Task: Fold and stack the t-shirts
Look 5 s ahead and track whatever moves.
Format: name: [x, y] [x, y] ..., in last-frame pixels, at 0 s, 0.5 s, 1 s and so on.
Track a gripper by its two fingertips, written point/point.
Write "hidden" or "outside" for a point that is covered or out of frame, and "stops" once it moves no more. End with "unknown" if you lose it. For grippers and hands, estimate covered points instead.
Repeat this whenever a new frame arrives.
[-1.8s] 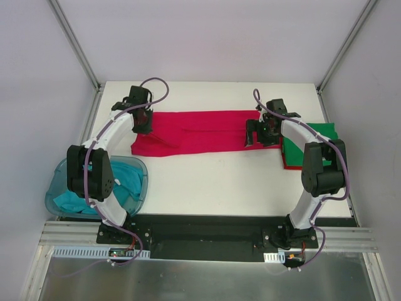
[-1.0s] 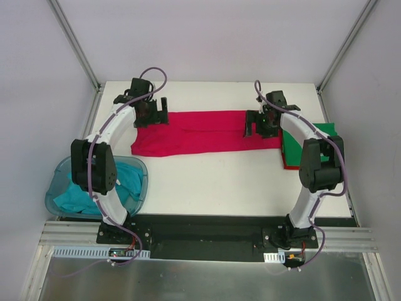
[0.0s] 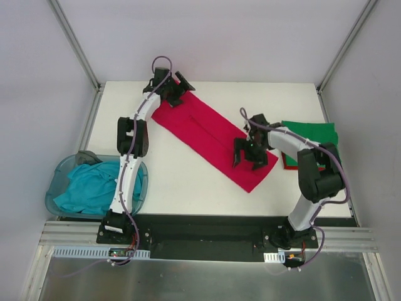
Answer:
crimson t-shirt: [214, 136] [211, 139] [213, 140] [213, 140] [213, 140] [213, 140] [213, 140] [213, 140] [213, 140] [213, 140] [213, 145]
robot's left gripper: [183, 102]/[194, 89] [202, 93]/[209, 81] [213, 92]/[222, 82] [214, 90]/[226, 84] [197, 141]/[212, 137] [189, 189]/[207, 189] [191, 194]/[203, 194] [199, 196]/[200, 196] stops
robot's right gripper: [233, 167]/[252, 169] [197, 191]/[213, 188] [192, 188]/[206, 184] [208, 173]/[225, 169] [235, 179]/[252, 181] [234, 192]/[253, 189] [235, 192]/[254, 188] [235, 192]/[254, 189] [237, 193]/[253, 189] [244, 192]/[252, 191] [243, 196]/[244, 196]

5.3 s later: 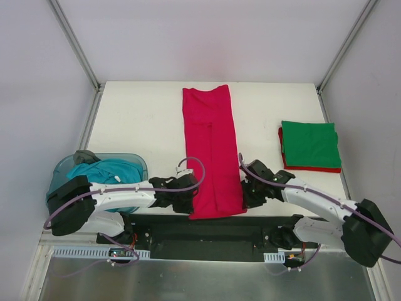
crimson t-shirt: [213, 153] [211, 147] [211, 137] [211, 131] stops
robot's left gripper: [192, 212]/[193, 212] [193, 202]/[194, 202] [191, 163]/[192, 163] [191, 142]/[191, 142] [189, 137]/[190, 137] [188, 137]/[189, 137] [175, 141]/[194, 136] [166, 161]/[184, 157] [178, 169]/[195, 164] [179, 166]/[194, 162] [182, 164]/[194, 161]
robot's right gripper: [244, 208]/[244, 208] [240, 200]/[240, 200] [236, 158]/[236, 158] [233, 134]/[233, 134] [231, 128]/[231, 128] [230, 129]/[230, 129] [223, 132]/[242, 129] [212, 147]/[230, 143] [233, 161]/[252, 162] [234, 159]/[243, 161] [235, 161]/[235, 161]

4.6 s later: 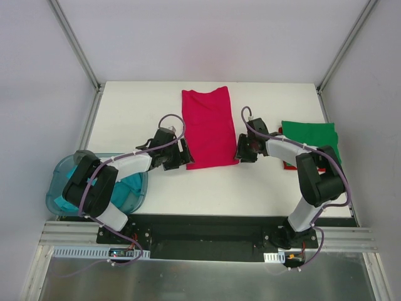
crimson t-shirt: [210, 129] [209, 129] [209, 129] [215, 151] [215, 173] [215, 177] [216, 174] [217, 173] [217, 170] [217, 166] [217, 164]
robot's left gripper: [179, 166]/[194, 161] [184, 165]/[193, 162] [188, 165]/[190, 164] [187, 177]/[188, 176] [179, 187]/[179, 187] [179, 183]/[179, 183] [189, 162]/[190, 162] [193, 150]/[193, 150] [197, 143]/[197, 143] [198, 140]/[198, 140] [195, 138]/[201, 137]
robot's right gripper: [234, 159]/[240, 161] [235, 161]/[235, 161] [234, 161]/[234, 161] [234, 179]/[234, 179] [233, 212]/[233, 212] [234, 212]/[234, 212] [241, 190]/[241, 190] [247, 171]/[247, 171] [249, 160]/[249, 160] [248, 154]/[248, 154] [247, 149]/[253, 151]

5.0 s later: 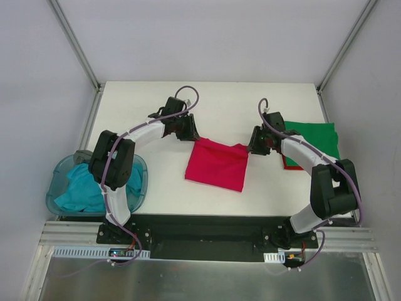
crimson t-shirt: [217, 164] [217, 163] [218, 162] [218, 160] [219, 159] [219, 159] [219, 159] [218, 159] [218, 159] [236, 154] [262, 144]
robot's left gripper: [196, 139]/[200, 138] [192, 139]/[209, 135] [202, 137]/[217, 132] [200, 137]/[216, 131] [184, 127]/[202, 123] [160, 167]/[178, 163] [159, 171]/[177, 166] [158, 173]/[176, 168] stops
robot's right gripper: [247, 150]/[251, 151] [238, 144]/[255, 149] [230, 147]/[245, 152] [229, 141]/[245, 147] [249, 129]/[268, 133] [244, 157]/[261, 162] [234, 159]/[252, 162] [232, 164]/[248, 165] [231, 164]/[235, 165] [253, 153]/[253, 153] [279, 139]/[279, 139]

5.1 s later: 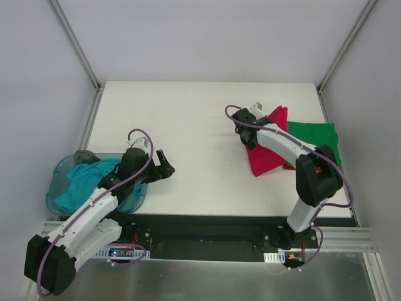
crimson t-shirt: [268, 142] [285, 135] [291, 128] [298, 131] [305, 137] [309, 142] [312, 144] stops
robot's right gripper: [283, 136]/[283, 136] [292, 129]/[292, 129] [298, 120]/[298, 120] [309, 123]/[310, 123] [322, 131]/[323, 131] [328, 138]/[329, 138] [321, 143]/[343, 145] [317, 134]/[336, 146] [318, 147]/[332, 162] [310, 133]/[327, 147] [258, 161]/[278, 163]

